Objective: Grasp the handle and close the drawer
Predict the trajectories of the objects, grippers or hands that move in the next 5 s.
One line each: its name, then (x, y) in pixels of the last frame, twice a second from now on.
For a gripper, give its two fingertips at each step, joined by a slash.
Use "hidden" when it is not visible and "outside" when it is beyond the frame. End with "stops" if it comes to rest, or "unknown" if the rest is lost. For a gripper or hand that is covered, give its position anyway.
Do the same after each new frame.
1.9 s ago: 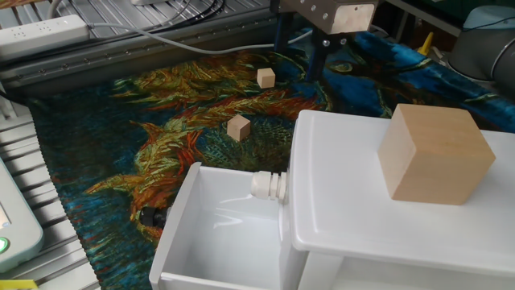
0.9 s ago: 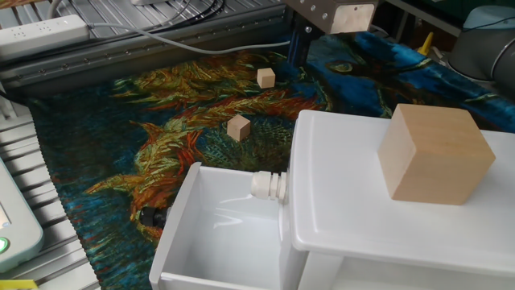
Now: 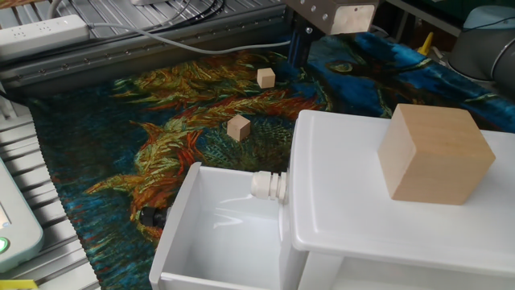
robot gripper: (298, 66)/(294, 63) (297, 66)/(293, 63) (297, 67)/(293, 63) (293, 66)/(290, 63) (283, 68)/(280, 64) (278, 69)/(275, 66) (279, 70)/(276, 67) (281, 72)/(278, 69) (281, 72)/(278, 69) (281, 72)/(278, 69) (277, 70)/(274, 67)

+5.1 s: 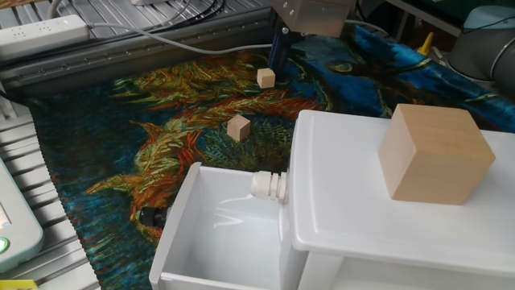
robot gripper: (276, 70)/(274, 67) (275, 69)/(273, 66) (274, 68)/(272, 64) (261, 63)/(259, 59) (244, 56)/(242, 53) (214, 70)/(213, 67) (192, 92)/(192, 89) (188, 106)/(188, 101) (192, 98)/(193, 95) (187, 91)/(188, 88) (179, 88)/(181, 85)

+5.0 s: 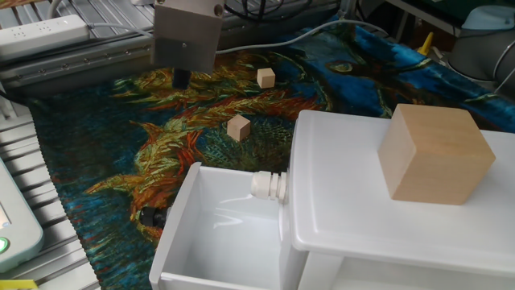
robot gripper: (179, 88)/(181, 85) (146, 101)/(148, 98) (146, 122)/(149, 119) (143, 137)/(146, 133) (140, 151)/(144, 147) (139, 153)/(142, 149) (137, 146)/(140, 142) (135, 139)/(138, 134) (128, 133)/(131, 128) (119, 126)/(122, 122) (118, 125)/(121, 121)

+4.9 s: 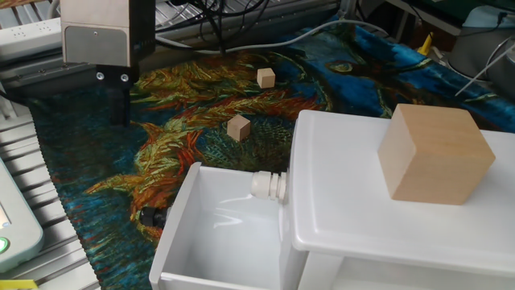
robot gripper: (118, 125)/(121, 121) (118, 124)/(121, 120) (117, 123)/(120, 119) (113, 120)/(117, 116) (110, 122)/(113, 118) (97, 130)/(100, 126) (100, 134)/(103, 130) (107, 134)/(110, 130) (107, 140)/(109, 136) (99, 148)/(101, 144) (101, 147)/(103, 143)

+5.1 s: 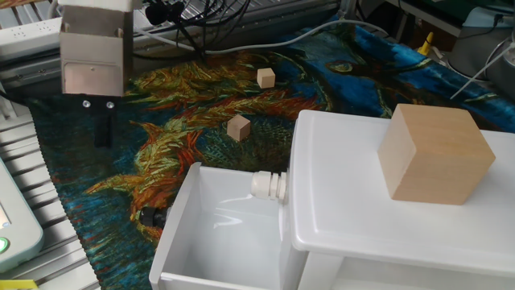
robot gripper: (101, 147)/(104, 143) (94, 151)/(97, 147) (97, 151)/(99, 147) (99, 152)/(101, 148) (101, 152)/(104, 148) (104, 152)/(106, 148) (103, 152)/(106, 148) (101, 161)/(103, 157) (89, 209)/(91, 205) (95, 230)/(98, 224) (100, 226)/(103, 221)

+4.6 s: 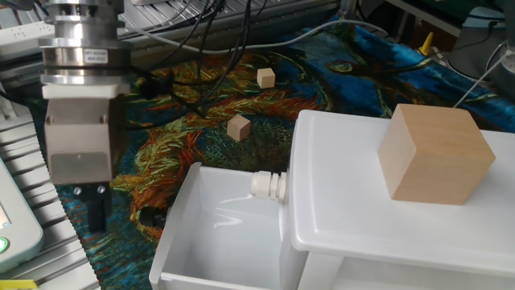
robot gripper: (97, 234)/(99, 228) (101, 224)/(104, 219) (105, 215)/(108, 210) (104, 207)/(106, 203) (102, 212)/(104, 207) (112, 210)/(113, 205) (123, 208)/(126, 203) (129, 208)/(132, 203) (124, 212)/(127, 207) (116, 215)/(129, 207) (112, 217)/(132, 205)

